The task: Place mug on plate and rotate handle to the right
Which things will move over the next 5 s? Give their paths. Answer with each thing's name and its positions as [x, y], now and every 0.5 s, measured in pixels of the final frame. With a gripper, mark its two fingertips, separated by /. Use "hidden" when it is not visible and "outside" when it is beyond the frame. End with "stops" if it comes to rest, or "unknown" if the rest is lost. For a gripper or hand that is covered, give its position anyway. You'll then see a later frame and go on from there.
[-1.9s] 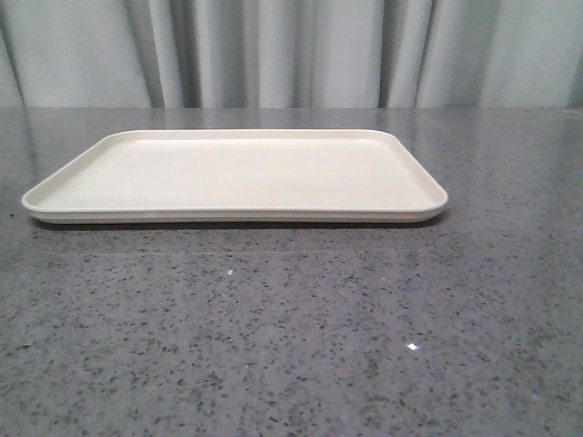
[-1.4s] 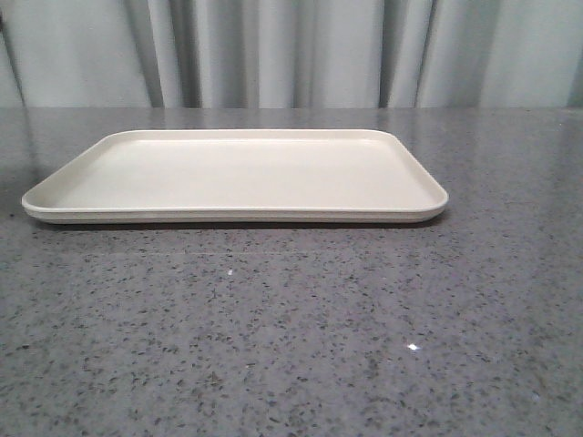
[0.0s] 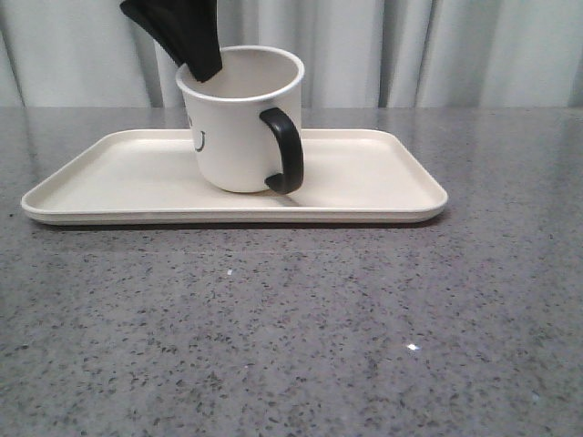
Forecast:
white smiley mug with black handle: [244, 119] [247, 122] [257, 132] [258, 133] [259, 133] [259, 133] [259, 133] [259, 133] [259, 133] [259, 133] [253, 134]
left gripper: [210, 76]/[193, 76] [212, 82]/[195, 80] [220, 70]/[199, 71] outside outside outside outside outside outside outside outside
right gripper: outside outside outside outside outside outside outside outside outside [295, 39]/[322, 50] [277, 62]/[305, 72]

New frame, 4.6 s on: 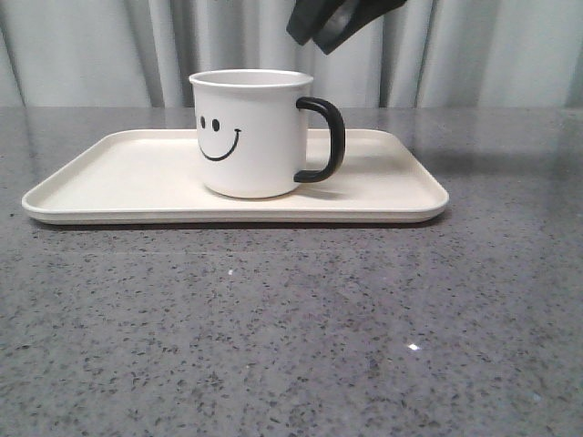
white smiley mug with black handle: [259, 133] [252, 134] [249, 105] [246, 66] [244, 27] [242, 2] [252, 59] [255, 92] [257, 115] [258, 128] [258, 128]
right gripper: [295, 39]/[322, 50] [272, 68]/[301, 77] outside outside outside outside [263, 33]/[281, 33] [264, 52]/[281, 52] [266, 76]/[283, 75] [267, 90]/[283, 89] [267, 90]/[283, 89]

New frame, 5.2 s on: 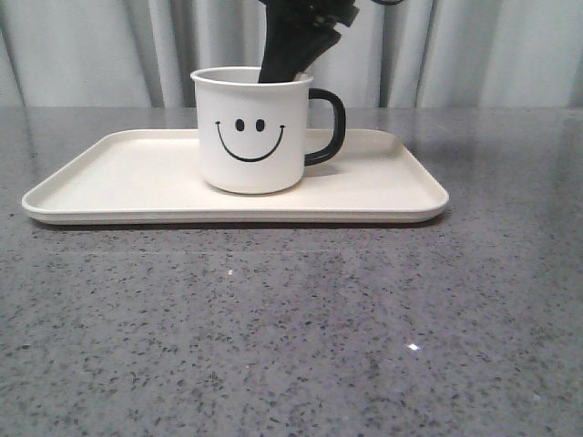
right gripper: [267, 90]/[283, 89] [267, 90]/[283, 89] [265, 87]/[282, 86] [262, 80]/[279, 80] [256, 40]/[272, 40] outside outside outside outside outside outside

